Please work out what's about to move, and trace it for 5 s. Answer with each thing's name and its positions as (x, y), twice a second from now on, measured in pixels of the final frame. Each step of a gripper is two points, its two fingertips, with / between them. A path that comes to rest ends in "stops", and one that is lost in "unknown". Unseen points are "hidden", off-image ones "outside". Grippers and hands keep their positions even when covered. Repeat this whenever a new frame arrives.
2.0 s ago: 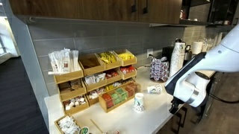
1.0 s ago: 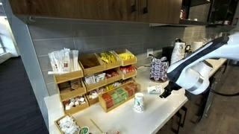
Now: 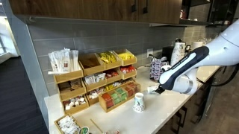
gripper: (158, 83)/(156, 92) (156, 81)/(156, 90) (155, 78)/(158, 87) (144, 80)/(148, 88) (145, 80)/(148, 88) (146, 81)/(149, 88) (147, 83)/(150, 90) (147, 85)/(150, 91) (149, 86)/(152, 93) (150, 87)/(152, 92) (151, 87)/(153, 91)

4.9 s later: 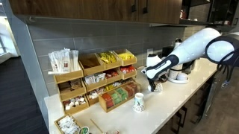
white patterned paper cup: (155, 87) (155, 87) (154, 87) (153, 87) (151, 86) (150, 86) (149, 85) (143, 83) (139, 83) (139, 85) (139, 87)
gripper: (151, 87)/(153, 91) (150, 87)/(152, 91) (147, 87)/(150, 91) (147, 85)/(150, 90) (146, 85)/(149, 90) (144, 84)/(148, 89) (143, 83)/(147, 88) (138, 80)/(142, 85) (134, 79)/(138, 84) (134, 81)/(138, 85) (135, 81)/(139, 86)

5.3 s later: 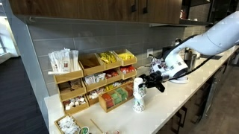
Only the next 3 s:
white patterned paper cup: (139, 88) (139, 90) (139, 98) (139, 99) stops
gripper: (135, 83)/(139, 87) (135, 85)/(139, 89) (135, 84)/(140, 90) (137, 82)/(142, 88) (143, 75)/(146, 81) (149, 73)/(152, 80) (155, 75)/(159, 81)

